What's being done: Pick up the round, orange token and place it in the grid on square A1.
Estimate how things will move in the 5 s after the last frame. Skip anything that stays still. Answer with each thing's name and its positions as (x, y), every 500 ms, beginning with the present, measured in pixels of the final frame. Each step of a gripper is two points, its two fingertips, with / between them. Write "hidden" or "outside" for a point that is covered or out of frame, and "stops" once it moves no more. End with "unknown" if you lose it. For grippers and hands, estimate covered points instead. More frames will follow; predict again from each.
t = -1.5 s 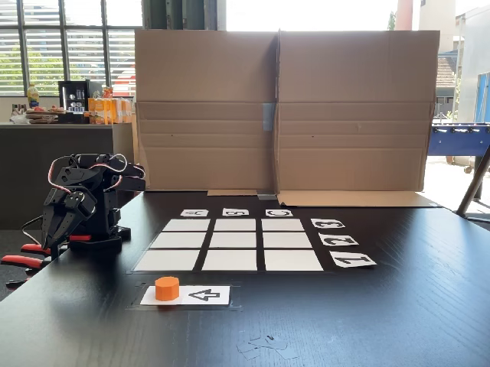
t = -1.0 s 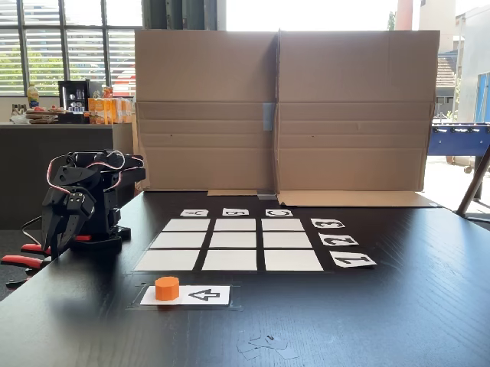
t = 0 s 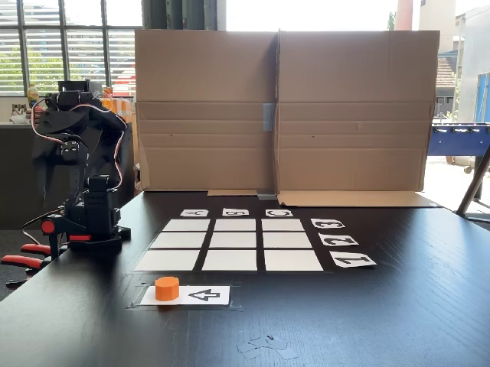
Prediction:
orange token: (167, 288) (167, 288) (167, 288) (167, 288) (167, 288) (167, 288) (167, 288) (167, 288) (164, 288) (165, 268) (143, 206)
black robot gripper: (41, 198)/(74, 202) (73, 217)/(111, 215) (105, 237)/(149, 229) (131, 258)/(176, 248) (143, 276)/(188, 265) (145, 289)/(191, 278) (147, 294)/(193, 283) (149, 297)/(191, 290) (151, 298)/(179, 294) (151, 278)/(181, 273) (130, 216)/(160, 211)

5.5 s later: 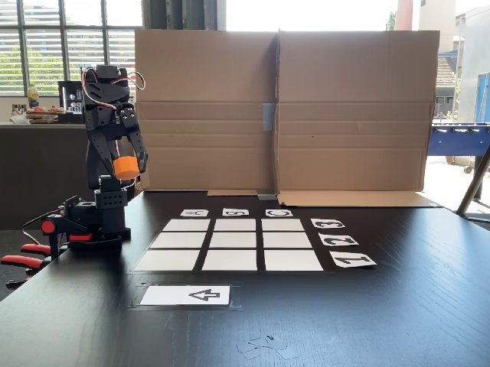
orange token: (126, 168) (126, 191) (133, 217) (141, 243) (153, 249) (159, 252) stops
black robot gripper: (113, 177)/(142, 173) (114, 199)/(140, 196) (121, 225)/(146, 221) (129, 252)/(153, 246) (143, 258)/(165, 252) (150, 260)/(170, 254) (153, 261)/(172, 254) (153, 262)/(177, 252) (150, 260)/(183, 248) (137, 229)/(176, 218) (85, 176)/(129, 165)

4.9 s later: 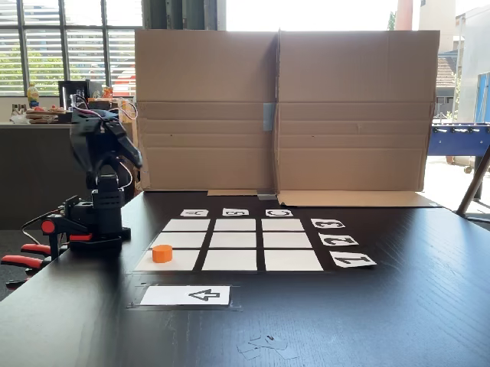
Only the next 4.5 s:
black robot gripper: (95, 180)/(141, 167) (46, 159)/(81, 158) (49, 199)/(72, 197) (52, 240)/(63, 236) (50, 257)/(54, 254) (45, 254)/(49, 252) stops

